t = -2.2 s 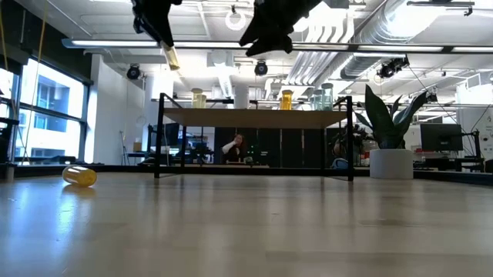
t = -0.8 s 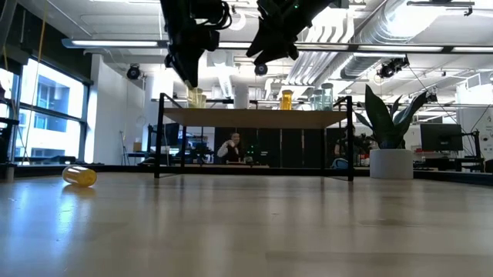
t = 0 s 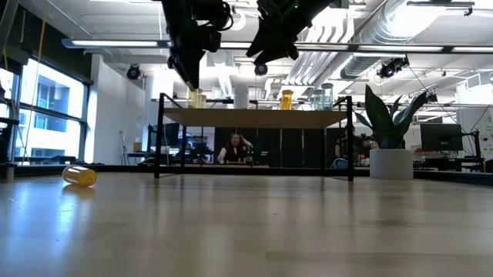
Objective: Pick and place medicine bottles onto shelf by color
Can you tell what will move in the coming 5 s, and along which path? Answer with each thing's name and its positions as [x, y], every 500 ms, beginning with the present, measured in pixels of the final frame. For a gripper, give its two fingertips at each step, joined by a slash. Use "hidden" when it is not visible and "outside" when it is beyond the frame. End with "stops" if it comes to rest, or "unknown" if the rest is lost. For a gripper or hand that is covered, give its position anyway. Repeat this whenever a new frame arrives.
robot's left gripper: [192, 90]/[194, 89] [191, 92]/[194, 89] [189, 78]/[192, 75] [172, 48]/[177, 41] [141, 42]/[148, 33] [96, 65]/[106, 57] [57, 88]/[78, 87] [59, 100]/[89, 99] [59, 126]/[91, 127] [64, 147]/[95, 148] [60, 171]/[92, 172]
robot's right gripper: [247, 56]/[254, 64] [247, 57]/[254, 64] [247, 57]/[254, 65] [248, 57]/[254, 65] [247, 57]/[255, 66] [248, 57]/[256, 67] [256, 65]/[262, 72] stops

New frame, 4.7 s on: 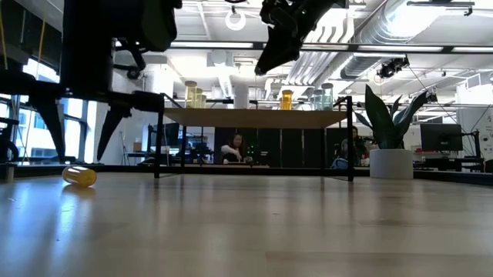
orange medicine bottle: [79, 176] [78, 176] [81, 172] [106, 151] [131, 131] [161, 106] [197, 73] [224, 18] hidden hidden hidden
robot's left gripper: [67, 158]/[98, 158] [59, 177]/[91, 179] [61, 183]/[85, 186] [69, 182]/[84, 184] [106, 151]/[116, 151] [160, 113]/[165, 110] [197, 83]/[199, 78] [223, 34]/[224, 28] outside outside outside
robot's right gripper: [258, 67]/[262, 72] [258, 67]/[262, 72] [259, 67]/[262, 72] [258, 67]/[262, 72] [258, 67]/[262, 73] [253, 57]/[259, 69] [238, 29]/[244, 47] outside outside outside outside

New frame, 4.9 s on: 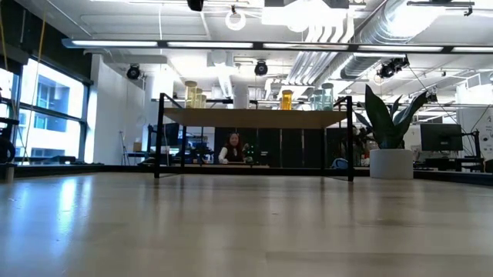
orange medicine bottle: hidden hidden hidden hidden [263, 10] [292, 33] [306, 54] [300, 70] [293, 86] [289, 96] [290, 96]
robot's right gripper: outside outside outside outside outside outside [299, 54]/[302, 58] [281, 68]/[284, 71] [283, 86]/[286, 88] [285, 88]/[289, 90] [286, 90]/[291, 92]

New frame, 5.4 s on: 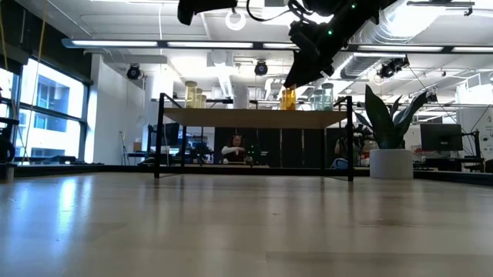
robot's left gripper: [237, 4]/outside outside [194, 2]/outside [159, 47]/[154, 32] [138, 66]/[131, 51] [138, 82]/[133, 70] stops
robot's right gripper: [284, 88]/[289, 90] [286, 66]/[291, 69] outside/[291, 2] outside outside outside [378, 16]/[373, 30] [383, 57]/[378, 70] [383, 68]/[378, 80] stops

